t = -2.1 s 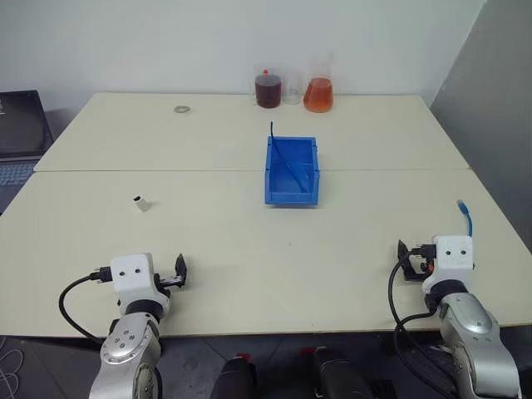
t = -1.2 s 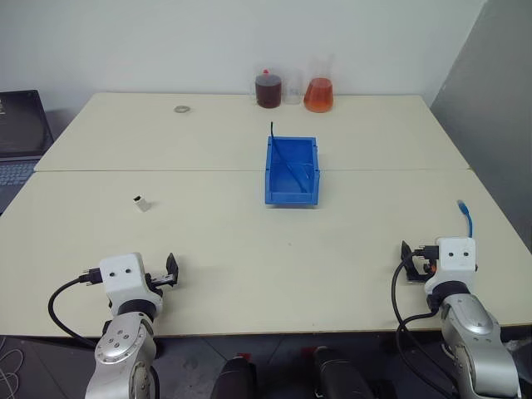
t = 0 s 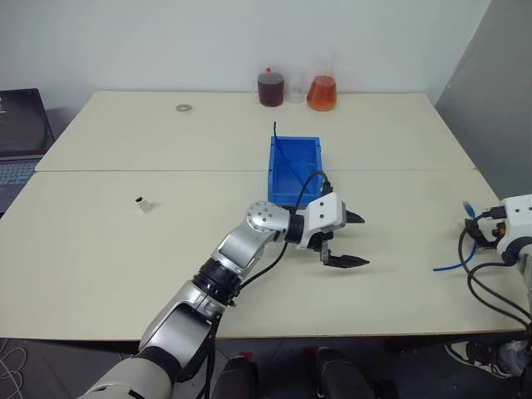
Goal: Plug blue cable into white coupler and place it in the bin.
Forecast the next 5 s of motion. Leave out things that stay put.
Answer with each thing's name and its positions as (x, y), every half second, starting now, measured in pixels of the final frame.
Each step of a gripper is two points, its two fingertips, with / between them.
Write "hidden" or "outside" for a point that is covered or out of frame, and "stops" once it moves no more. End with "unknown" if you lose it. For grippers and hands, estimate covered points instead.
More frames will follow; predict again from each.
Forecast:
blue network cable: (469, 246) (469, 246) (469, 246) (455, 244) (357, 238) (297, 253) (300, 253) (300, 253) (295, 253) (295, 253) (303, 245)
left gripper: (365, 221)/(370, 262) (366, 226)/(370, 267) (365, 222)/(369, 263) (338, 213)/(346, 252) (244, 202)/(270, 229) (192, 265)/(229, 273) (199, 248)/(229, 265) (211, 234)/(231, 260) (238, 234)/(243, 264) (240, 245)/(241, 260) (244, 246)/(245, 252)
right gripper: (465, 219)/(501, 204) (455, 224)/(487, 210) (463, 225)/(467, 220) (439, 224)/(441, 219) (324, 218)/(325, 214) (258, 245)/(258, 242) (274, 245)/(280, 227) (291, 245)/(302, 216) (308, 244)/(323, 217) (311, 242)/(329, 215) (314, 236)/(330, 212)

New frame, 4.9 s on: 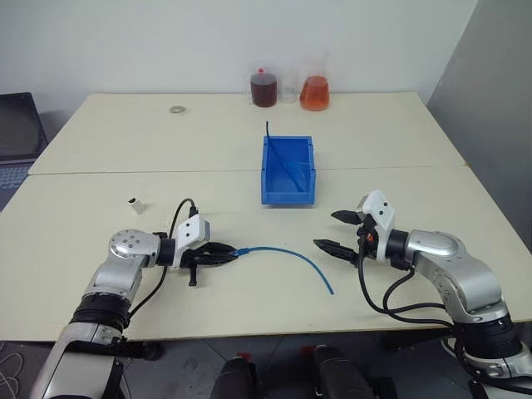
blue network cable: (294, 254) (337, 212) (380, 170) (398, 153) (397, 152) (397, 144) (397, 145) (396, 141) (392, 141) (388, 141) (386, 141)
left gripper: (237, 250)/(238, 257) (271, 229)/(272, 234) (305, 207)/(306, 210) (318, 199)/(321, 201) (318, 199)/(320, 201) (317, 199)/(319, 201) (313, 199)/(317, 203) (288, 198)/(300, 205) (230, 200)/(251, 203) (173, 202)/(202, 201) (135, 203)/(170, 198)
right gripper: (313, 240)/(331, 214) (318, 220)/(328, 203) (322, 201)/(326, 192) (321, 191)/(321, 187) (317, 194)/(317, 190) (318, 196)/(318, 193) (317, 196)/(318, 194) (317, 192)/(317, 189) (316, 191)/(316, 188) stops

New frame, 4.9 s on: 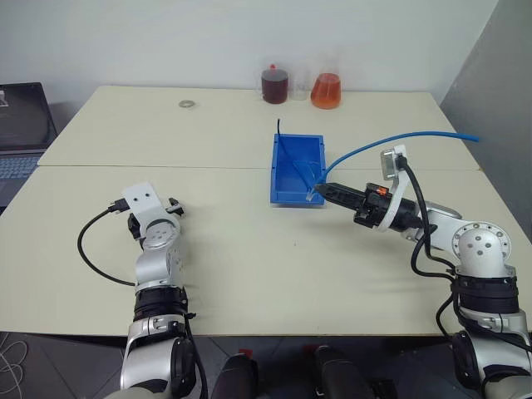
blue network cable: (385, 141) (390, 139) (389, 140) (389, 140) (383, 138) (360, 159) (331, 197) (327, 212) (328, 232) (328, 244) (327, 244)
white coupler: hidden hidden hidden hidden hidden (289, 246) (292, 255) (291, 255) (289, 255) stops
left gripper: (137, 202)/(172, 198) (129, 205)/(162, 197) (128, 207)/(154, 198) (156, 209)/(165, 207) (236, 228)/(243, 234) (292, 244)/(297, 256) (296, 253)/(299, 265) (293, 252)/(297, 265) (292, 252)/(295, 264) stops
right gripper: (314, 188)/(315, 185) (318, 187)/(318, 183) (318, 189)/(318, 185) (316, 190)/(317, 186) (310, 194)/(311, 190) (300, 214)/(300, 209) (291, 234)/(292, 229) (288, 244)/(289, 239) (285, 251)/(287, 245) (283, 254)/(285, 249) (282, 254)/(284, 249)

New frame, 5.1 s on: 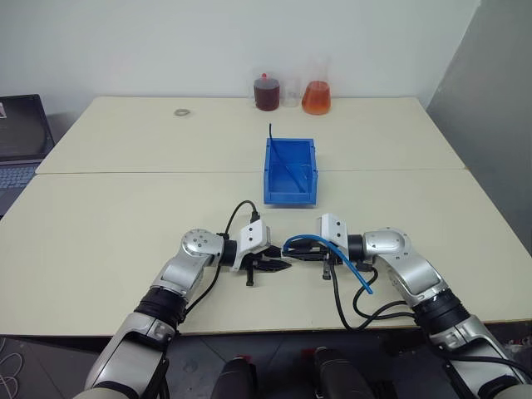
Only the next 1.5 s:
blue network cable: (327, 244) (327, 235) (343, 104) (258, 140)
white coupler: (286, 257) (287, 255) (292, 160) (296, 173)
left gripper: (288, 254)/(292, 265) (288, 244)/(293, 261) (259, 184)/(283, 214) (237, 179)/(269, 195)
right gripper: (282, 254)/(283, 249) (283, 252)/(284, 246) (296, 148)/(298, 145) (292, 145)/(293, 139)

